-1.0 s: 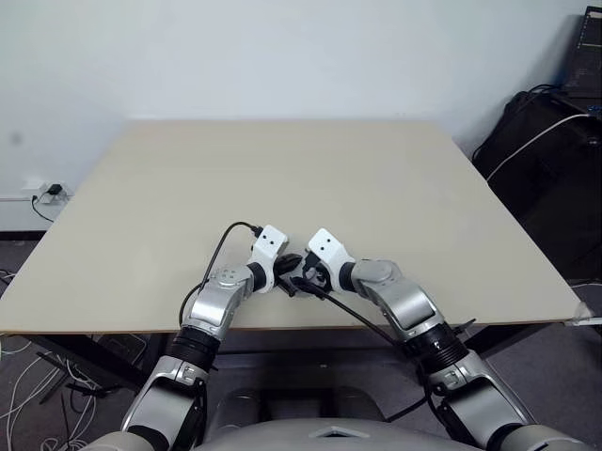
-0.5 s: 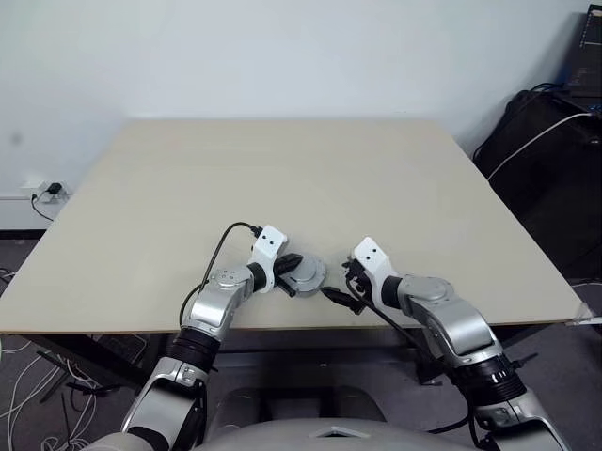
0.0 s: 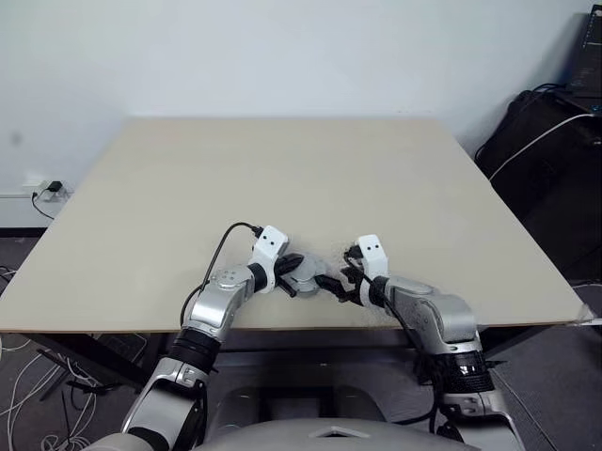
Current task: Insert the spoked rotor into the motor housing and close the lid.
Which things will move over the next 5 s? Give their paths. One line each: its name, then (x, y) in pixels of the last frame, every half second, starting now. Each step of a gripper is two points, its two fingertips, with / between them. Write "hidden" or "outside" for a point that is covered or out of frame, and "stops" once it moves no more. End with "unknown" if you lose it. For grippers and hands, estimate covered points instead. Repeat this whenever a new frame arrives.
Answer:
gray round motor housing with lid: (305, 274) (305, 274) (303, 274) (301, 273) (299, 271) (297, 271) (296, 270) (295, 270) (297, 249) (290, 236) (281, 245)
left gripper: (304, 257)/(293, 294) (304, 257)/(293, 294) (301, 256)/(292, 294) (298, 256)/(289, 294) (296, 255)/(287, 293) (293, 255)/(284, 293) (290, 255)/(283, 292) (287, 255)/(283, 293) (253, 264)/(253, 284) (242, 263)/(245, 273) (252, 256)/(259, 273)
right gripper: (314, 277)/(341, 270) (303, 260)/(318, 272) (298, 270)/(318, 285) (300, 265)/(317, 283) (302, 260)/(316, 281) (303, 260)/(313, 280) (304, 268)/(311, 280) (305, 269)/(311, 280) (309, 250)/(313, 263) (306, 238)/(308, 252) (297, 246)/(302, 260)

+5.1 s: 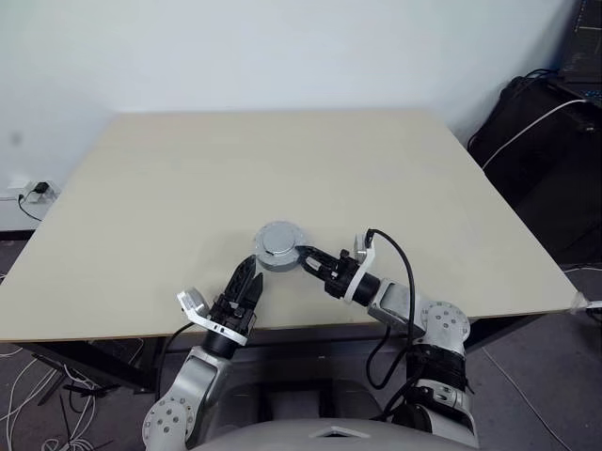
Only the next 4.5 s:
gray round motor housing with lid: (279, 246) (274, 255) (271, 262) (268, 269) (266, 272) (256, 260) (244, 229) (245, 214) (244, 220) (239, 234)
left gripper: (254, 255)/(262, 272) (255, 253)/(262, 278) (256, 255)/(263, 282) (259, 260)/(261, 284) (259, 262)/(260, 282) (252, 251)/(252, 269) (241, 219)/(241, 235) (243, 204)/(244, 217) (249, 204)/(251, 222) (248, 249)/(219, 258)
right gripper: (295, 247)/(301, 261) (285, 261)/(290, 274) (278, 270)/(284, 282) (278, 278)/(284, 288) (276, 282)/(283, 293) (281, 278)/(290, 288) (295, 273)/(316, 262) (301, 277)/(329, 253) (301, 279)/(329, 256) (306, 275)/(336, 258)

